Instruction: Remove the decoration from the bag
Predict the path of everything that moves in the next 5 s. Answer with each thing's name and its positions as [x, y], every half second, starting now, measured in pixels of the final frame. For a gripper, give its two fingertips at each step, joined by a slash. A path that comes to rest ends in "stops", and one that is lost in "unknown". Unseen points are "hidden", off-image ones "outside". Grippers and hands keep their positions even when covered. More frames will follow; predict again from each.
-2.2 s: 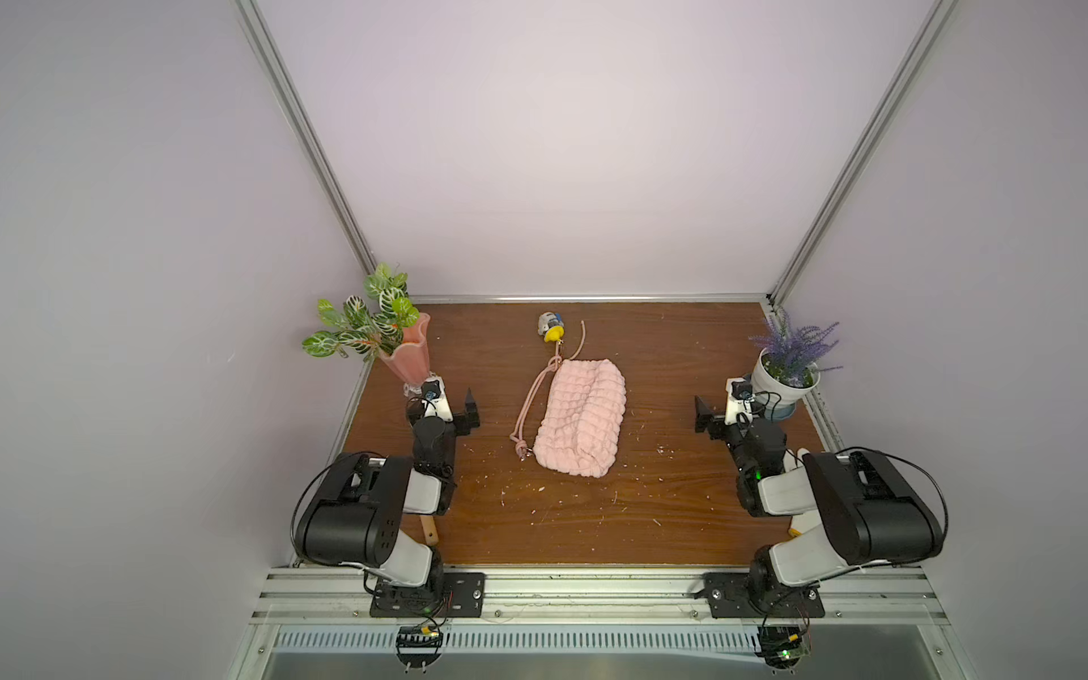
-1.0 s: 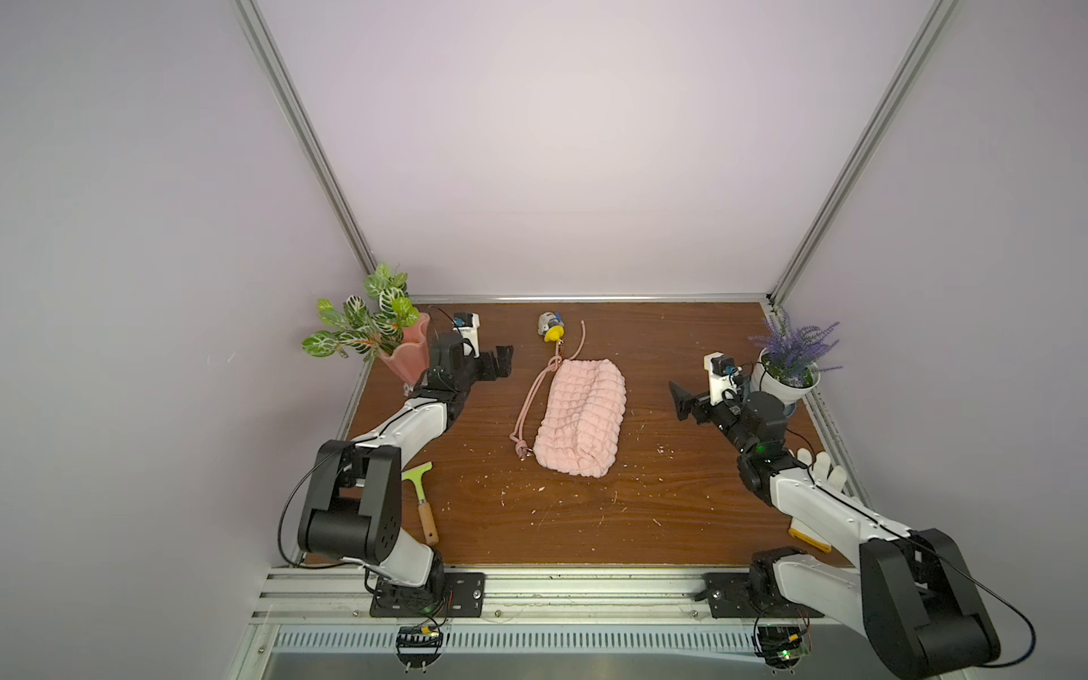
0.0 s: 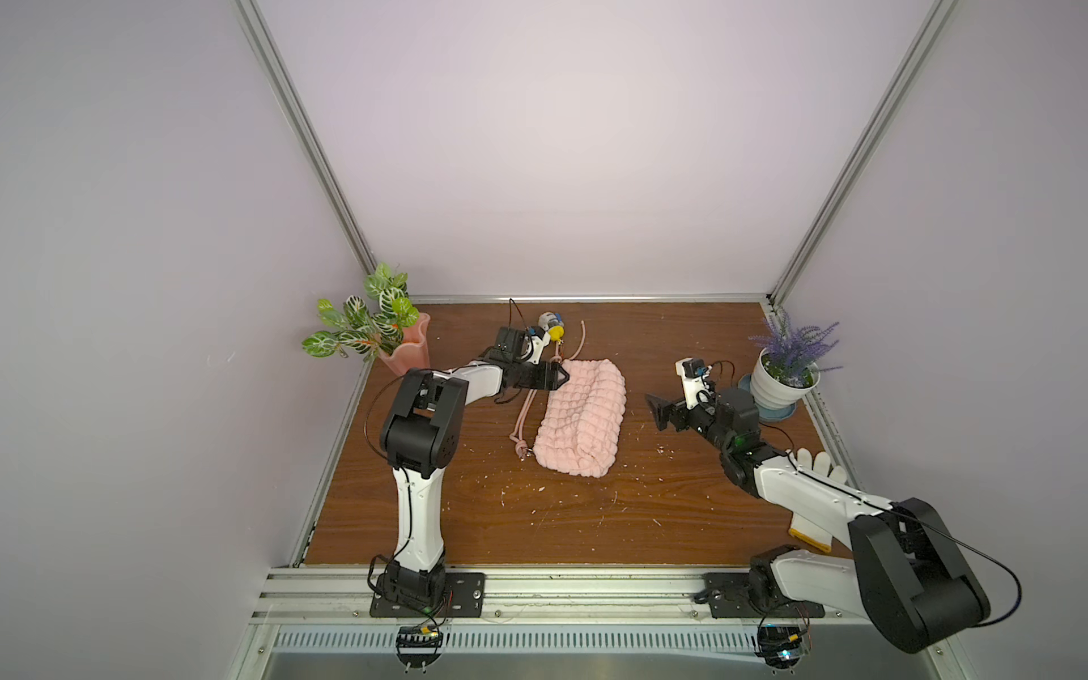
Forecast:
pink quilted bag: [578, 416] [581, 420] [571, 410] [529, 374] [525, 390] [522, 405] [520, 416] stops
yellow and blue charm: [551, 326] [551, 326] [551, 325] hidden hidden hidden [608, 400] [615, 430] [612, 433] stops
left gripper: [568, 371]/[564, 381] [568, 377]/[566, 382] [561, 360]/[559, 365] [546, 332]/[542, 335] [563, 363]/[561, 367] [581, 394]/[580, 399] [590, 418]/[590, 423] [585, 430]/[585, 435] stops
right gripper: [646, 396]/[660, 428] [646, 396]/[658, 428] [641, 376]/[655, 410] [624, 364]/[643, 396] [617, 374]/[636, 401] [610, 385]/[630, 407] [603, 399]/[622, 416] [597, 420]/[612, 432] [597, 437]/[610, 447] [594, 436]/[602, 443] [592, 430]/[598, 436]

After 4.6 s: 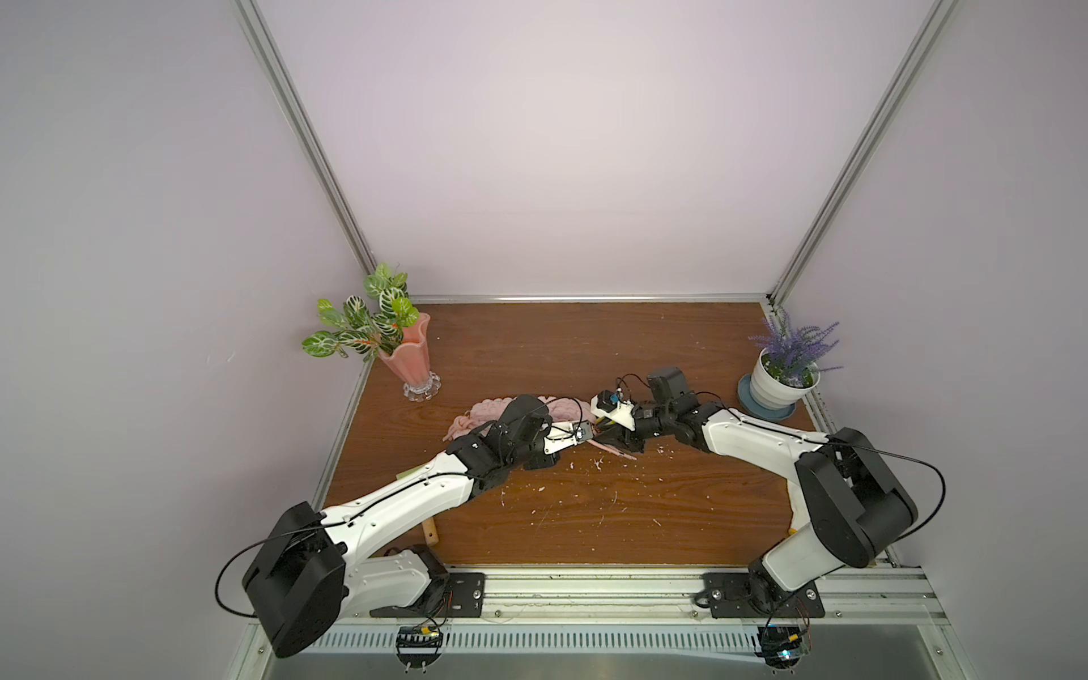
left gripper: [578, 432]/[578, 437] [578, 432]/[578, 437] [579, 432]/[579, 437] [582, 428]/[582, 433] [586, 423]/[586, 428] [588, 419]/[588, 424] [588, 414]/[588, 419] stops
right gripper: [593, 435]/[600, 442] [592, 428]/[597, 435] [592, 424]/[595, 429] [592, 415]/[595, 420] stops

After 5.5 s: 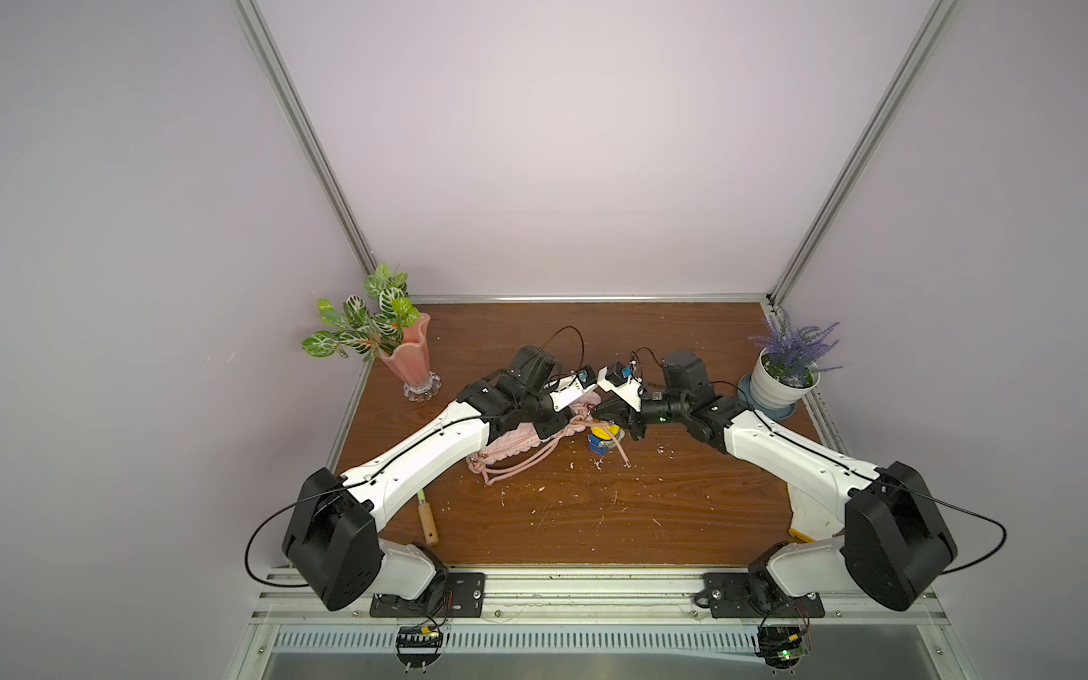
yellow and blue charm: [602, 437] [602, 434] [603, 430] [604, 428] [602, 428] [603, 426] [602, 428] [601, 433] [586, 424] [580, 427] [574, 434]

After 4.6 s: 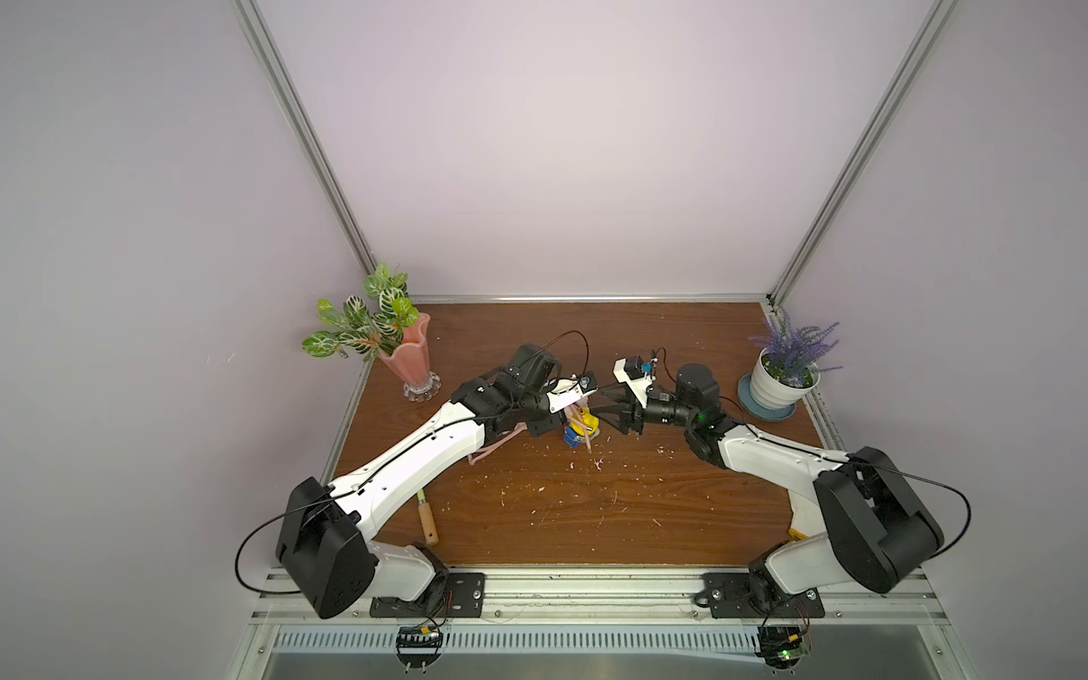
yellow and blue charm: [580, 428] [573, 435] [574, 437] [574, 438] [573, 439] [573, 440] [572, 440] [575, 441] [576, 444] [576, 451] [583, 457]
left gripper: [564, 413]/[564, 418] [556, 423]/[556, 428] [557, 425]/[557, 430] [557, 426]/[557, 431] [558, 427]/[558, 432] [558, 428]/[558, 433] stops
right gripper: [592, 393]/[590, 411] [573, 406]/[573, 422] [571, 409]/[572, 422] [570, 412]/[571, 423] [569, 415]/[571, 424] [568, 418]/[569, 426] [568, 418]/[570, 425] [570, 418]/[572, 425] [572, 420]/[573, 426] stops

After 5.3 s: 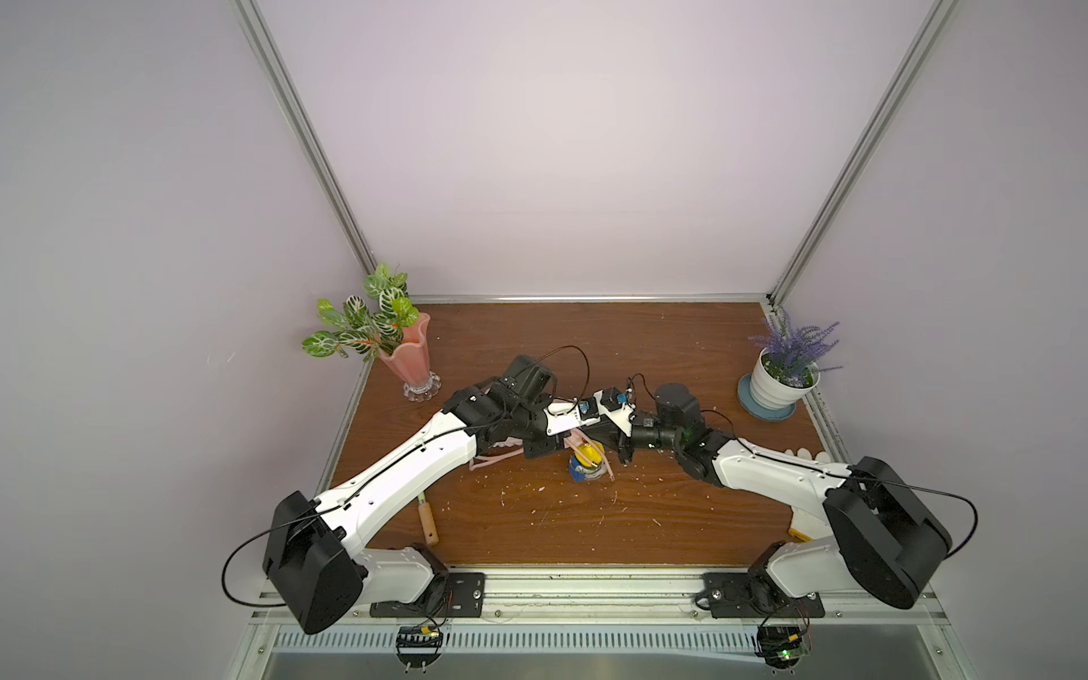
yellow and blue charm: [587, 461] [589, 465] [588, 464] [582, 463] [576, 462] [575, 461] [578, 461] [570, 458] stops

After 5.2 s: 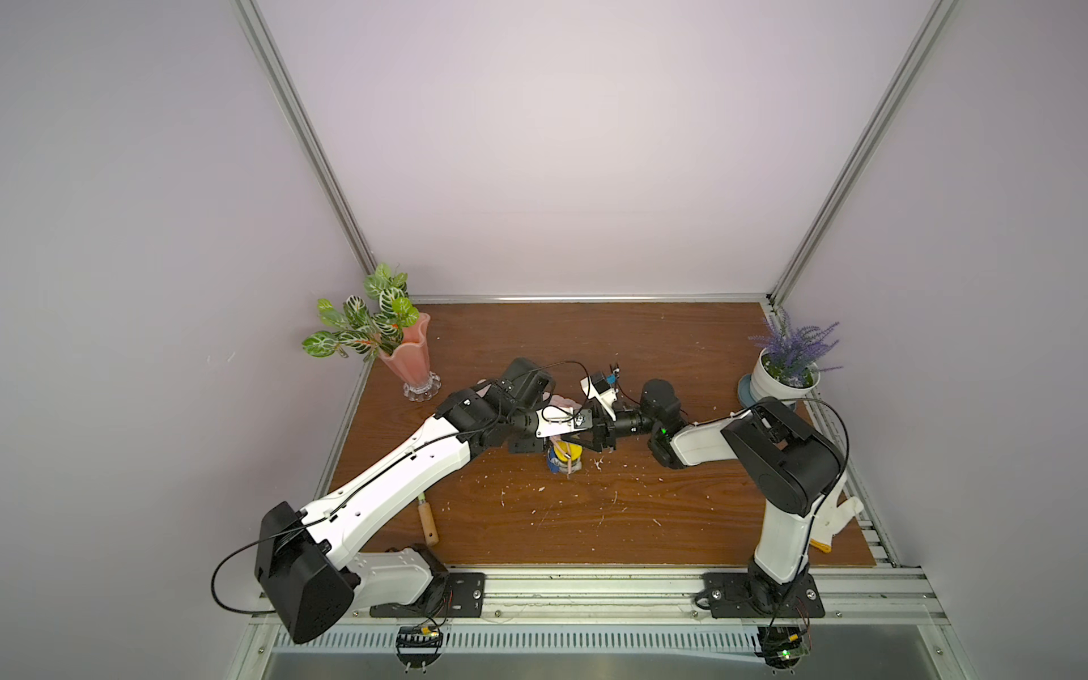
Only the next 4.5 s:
yellow and blue charm: [564, 456] [566, 457] [566, 456] [571, 456] [575, 458] [577, 463] [579, 467] [577, 475] stops
right gripper: [563, 430]/[563, 439] [563, 432]/[563, 439] [564, 430]/[566, 437] [570, 430]/[571, 437] [574, 431]/[575, 438] [573, 434]/[575, 440] [571, 435]/[572, 440] [568, 441]/[570, 447] [564, 447]/[566, 454] [551, 452]/[554, 461]

